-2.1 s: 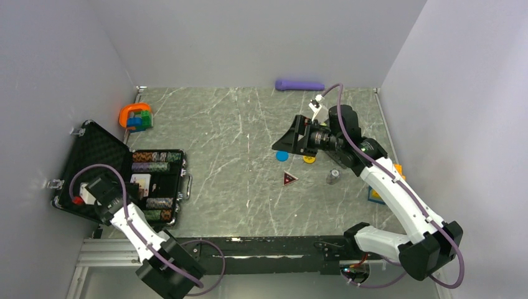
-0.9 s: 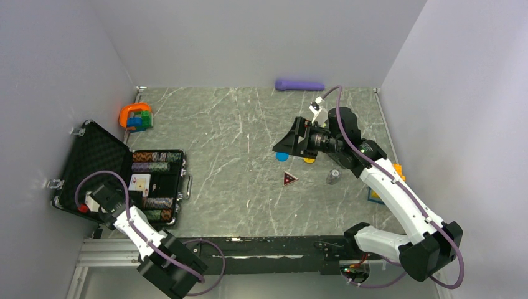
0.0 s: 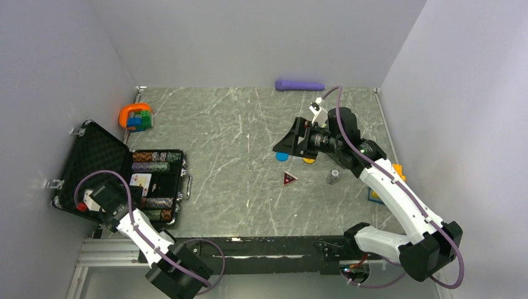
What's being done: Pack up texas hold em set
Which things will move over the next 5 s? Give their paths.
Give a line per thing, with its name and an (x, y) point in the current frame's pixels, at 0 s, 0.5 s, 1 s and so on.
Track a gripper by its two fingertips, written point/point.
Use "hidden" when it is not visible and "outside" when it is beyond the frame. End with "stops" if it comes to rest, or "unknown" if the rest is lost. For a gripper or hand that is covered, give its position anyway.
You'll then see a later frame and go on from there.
grey poker chip stack: (332, 177) (332, 177) (332, 177) (332, 177) (332, 177) (332, 177) (329, 176) (302, 174) (274, 175) (268, 177) (267, 175)
left gripper: (142, 208)/(143, 188) (139, 205)/(140, 185) (143, 190)/(151, 174) (185, 156)/(190, 143) (215, 144)/(229, 128) (221, 153)/(237, 137) (223, 157)/(242, 142) (232, 169)/(254, 157) (243, 185)/(266, 179) (248, 192)/(271, 188) (256, 186)/(273, 183)
right gripper: (273, 149)/(295, 154) (274, 149)/(295, 154) (287, 154)/(303, 159) (323, 163)/(337, 165) (325, 173)/(341, 175) (326, 174)/(340, 176) (323, 174)/(335, 176) (300, 170)/(309, 173) (276, 170)/(282, 173) (268, 173)/(276, 176) (267, 172)/(275, 174)

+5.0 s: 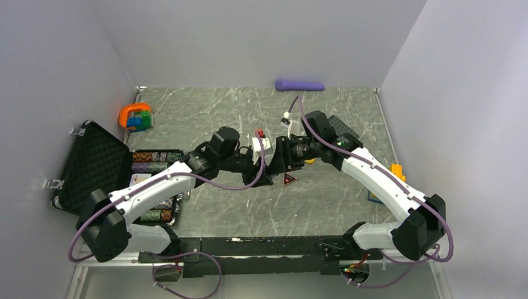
left gripper: (257, 185)/(273, 183) (257, 185)/(273, 182) (238, 171)/(251, 161) (178, 161)/(186, 151) (138, 198)/(143, 185) (132, 214)/(135, 202) (132, 218)/(134, 205) (132, 219)/(134, 206) (132, 220)/(136, 201) (132, 218)/(138, 195) (138, 198)/(146, 179)
right gripper: (266, 172)/(275, 174) (265, 168)/(280, 169) (276, 147)/(295, 154) (278, 148)/(297, 154) (277, 149)/(296, 155) (277, 150)/(296, 155) (278, 151)/(296, 156) stops

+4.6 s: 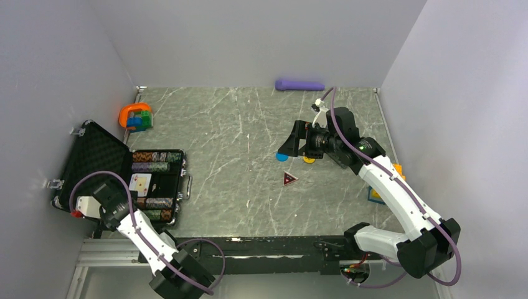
left gripper: (132, 217)/(138, 193) (140, 190)/(149, 173) (176, 167)/(185, 152) (206, 149)/(215, 135) (206, 149)/(215, 135) (209, 150)/(219, 136) (219, 153)/(230, 142) (232, 160)/(241, 150) (246, 166)/(251, 159) (255, 171)/(259, 166) (257, 171)/(259, 168)
right gripper: (277, 151)/(296, 156) (283, 152)/(299, 157) (283, 169)/(298, 170) (283, 182)/(297, 181) (281, 180)/(295, 180) (280, 179)/(293, 179) (280, 180)/(291, 179) (272, 178)/(281, 180) (264, 176)/(271, 181) (259, 175)/(264, 182) (258, 173)/(264, 184)

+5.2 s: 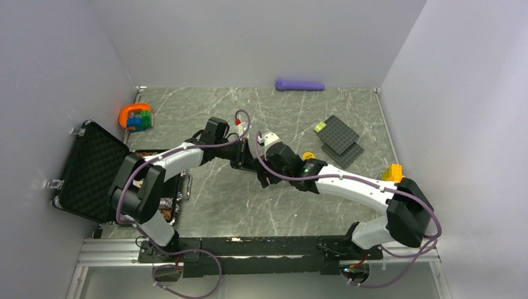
red and black triangular marker: hidden (229, 150) (157, 155) (146, 170) (139, 181) (136, 183) (137, 186) (138, 188) hidden hidden hidden
left gripper: (257, 171)/(259, 168) (225, 151)/(226, 148) (153, 158)/(154, 154) (142, 174)/(143, 170) (135, 184)/(135, 180) (133, 186)/(133, 179) (129, 188)/(132, 174) (146, 172)/(151, 159) (178, 150)/(185, 139) (203, 136)/(211, 124) (204, 136)/(211, 125)
right gripper: (257, 171)/(265, 187) (261, 164)/(268, 182) (272, 164)/(279, 181) (271, 164)/(279, 180) (270, 164)/(280, 180) (271, 165)/(281, 181) (271, 165)/(282, 182) (280, 160)/(286, 174) (292, 160)/(302, 167) (299, 162)/(315, 162) (301, 160)/(316, 161)

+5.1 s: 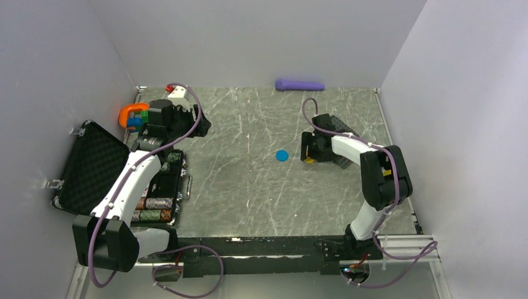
yellow round button: (309, 157) (309, 157) (309, 157) (309, 158) (309, 159) hidden hidden hidden hidden (240, 151) (188, 152)
left gripper: (204, 136)/(211, 125) (204, 136)/(211, 125) (204, 136)/(211, 125) (205, 137)/(213, 125) (220, 144)/(229, 135) (251, 158)/(260, 156) (261, 163)/(268, 160) (265, 167)/(270, 164) (264, 165)/(266, 164) (240, 154)/(241, 151) (185, 154)/(187, 151)
right gripper: (302, 160)/(317, 161) (303, 159)/(315, 160) (303, 159)/(315, 159) (303, 159)/(315, 159) (297, 163)/(308, 164) (282, 171)/(287, 176) (271, 169)/(280, 179) (267, 169)/(277, 180) (265, 165)/(277, 181) (263, 158)/(276, 179) (274, 157)/(283, 171)

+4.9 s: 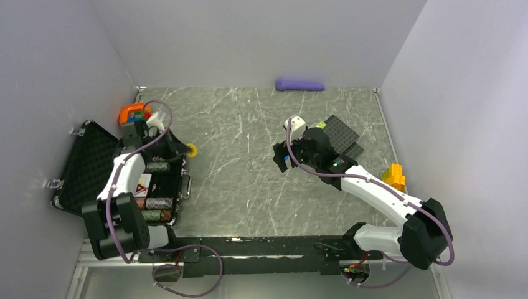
yellow round button: (191, 149) (164, 169) (166, 176) (169, 179) stops
left gripper: (188, 152)/(190, 149) (161, 172)/(163, 167) (163, 177)/(165, 174) (166, 180)/(170, 176) (165, 183)/(173, 176) (157, 184)/(169, 174) (160, 167)/(173, 162) (177, 136)/(188, 133) (181, 139)/(193, 134) stops
right gripper: (274, 158)/(283, 172) (276, 154)/(287, 167) (277, 154)/(288, 167) (277, 154)/(288, 167) (277, 154)/(288, 167) (277, 154)/(288, 167) (279, 154)/(289, 165) (280, 156)/(294, 153) (276, 158)/(291, 154) stops

